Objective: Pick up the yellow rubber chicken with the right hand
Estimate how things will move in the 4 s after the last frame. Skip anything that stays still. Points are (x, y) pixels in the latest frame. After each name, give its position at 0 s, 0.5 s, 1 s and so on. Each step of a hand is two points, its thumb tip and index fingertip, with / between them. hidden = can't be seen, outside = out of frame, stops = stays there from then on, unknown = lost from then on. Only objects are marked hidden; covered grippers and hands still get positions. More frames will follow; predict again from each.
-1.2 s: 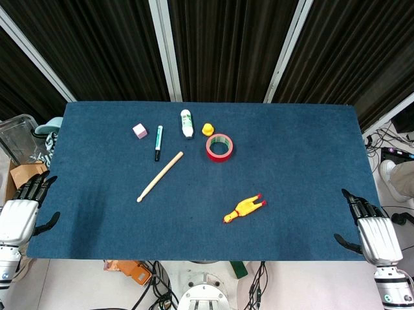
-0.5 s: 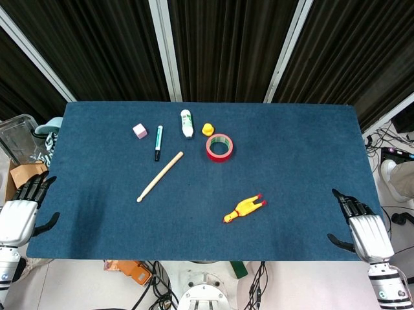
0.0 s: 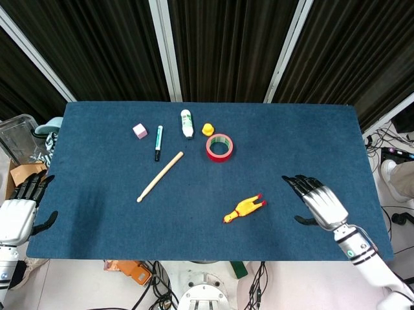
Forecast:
yellow rubber chicken: (245, 208) (245, 208) (245, 208) (245, 208) (245, 208) (244, 209) (245, 203) (251, 185) (263, 165)
right robot hand: (295, 217)/(282, 176) (260, 218)/(236, 185) (253, 222)/(228, 191) (248, 221)/(230, 198) (246, 220)/(231, 200) (241, 217)/(230, 202) (238, 208)/(232, 197) (242, 188)/(240, 180) (253, 167)/(254, 158)

